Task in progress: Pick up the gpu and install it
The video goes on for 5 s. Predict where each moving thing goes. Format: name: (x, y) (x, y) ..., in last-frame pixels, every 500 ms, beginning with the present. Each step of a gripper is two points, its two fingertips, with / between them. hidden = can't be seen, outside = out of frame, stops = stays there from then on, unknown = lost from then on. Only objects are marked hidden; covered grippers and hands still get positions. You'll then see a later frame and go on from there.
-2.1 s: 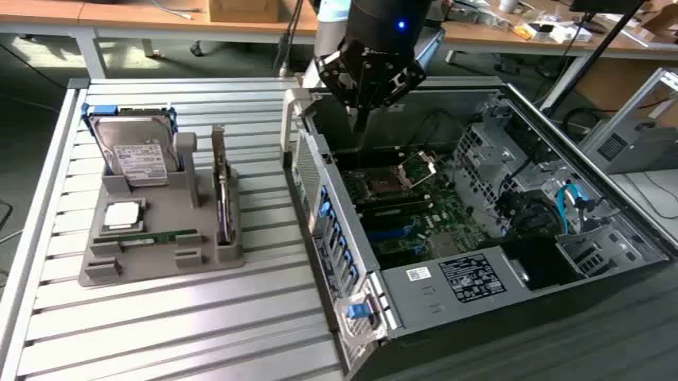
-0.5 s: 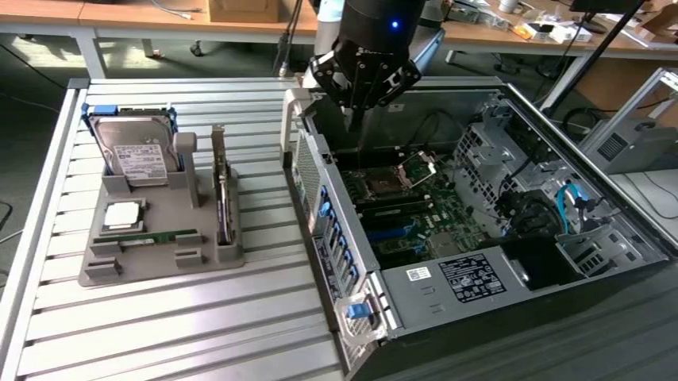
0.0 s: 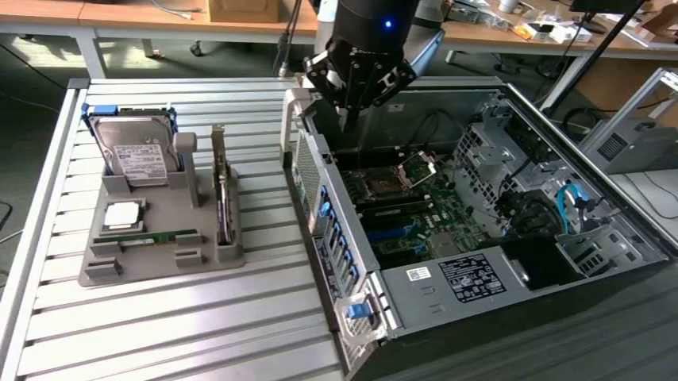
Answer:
gripper: (346, 127)/(346, 127) (344, 127)/(344, 127) (342, 128)/(341, 128) (340, 128)/(339, 128) (337, 128)/(337, 128) (334, 128)/(333, 128) (330, 128)/(330, 128) (326, 129)/(326, 129) (322, 129)/(322, 129) (319, 129)/(318, 129) (316, 129)/(315, 129)

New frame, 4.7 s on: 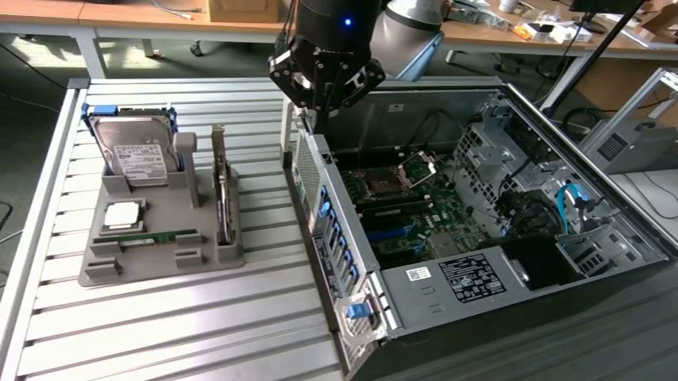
gripper: (318, 129)/(317, 129) (315, 129)/(314, 129) (312, 129)/(311, 129) (308, 130)/(308, 130) (305, 130)/(305, 130) (302, 130)/(301, 130) (299, 130)/(298, 130) (296, 130)/(295, 130) (293, 131)/(292, 131) stops

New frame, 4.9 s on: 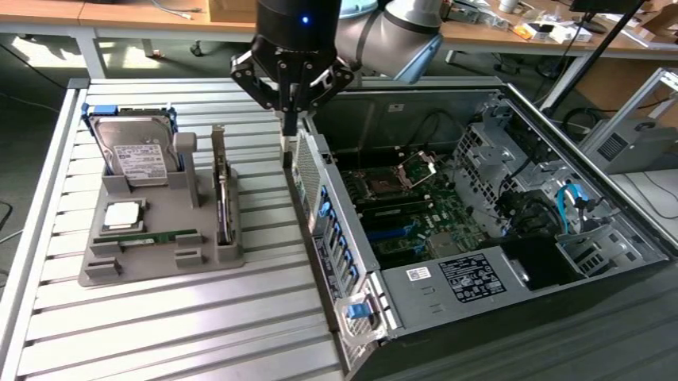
gripper: (288, 131)/(288, 131) (286, 131)/(285, 131) (283, 131)/(282, 131) (279, 131)/(279, 131) (275, 132)/(275, 132) (272, 132)/(272, 132) (270, 132)/(269, 132) (267, 132)/(267, 132) (263, 132)/(263, 132) (259, 133)/(258, 133) (254, 133)/(254, 133)

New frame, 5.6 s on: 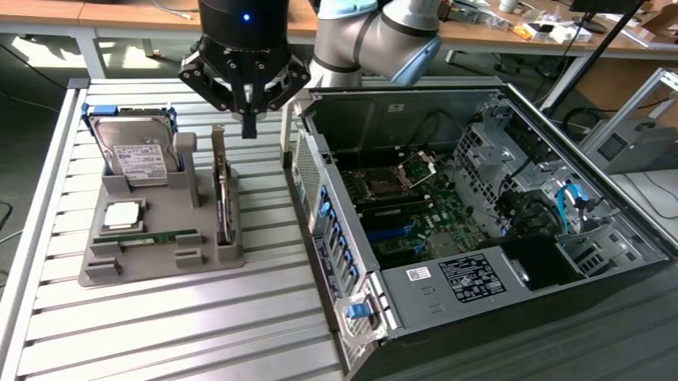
gripper: (248, 133)/(248, 133) (240, 134)/(240, 134) (233, 134)/(232, 134) (224, 135)/(223, 135) (219, 135)/(219, 135) (219, 135)/(219, 135) (219, 135)/(219, 135) (228, 135)/(210, 135) (234, 134)/(204, 135) stops

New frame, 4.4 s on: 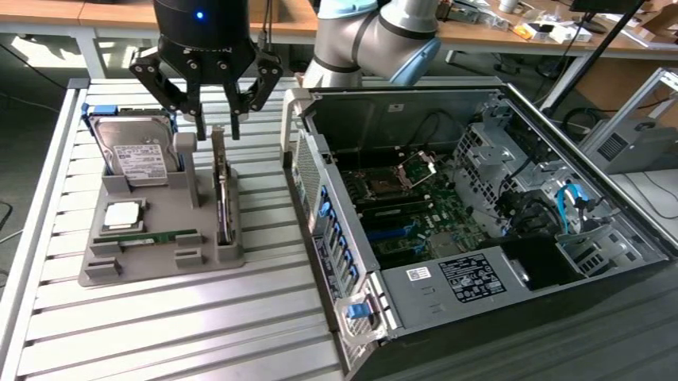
gripper: (234, 134)/(204, 135) (233, 135)/(204, 136) (233, 137)/(203, 137) (232, 139)/(202, 139) (231, 140)/(201, 141) (230, 141)/(200, 142) (230, 143)/(200, 144) (230, 144)/(201, 145) stops

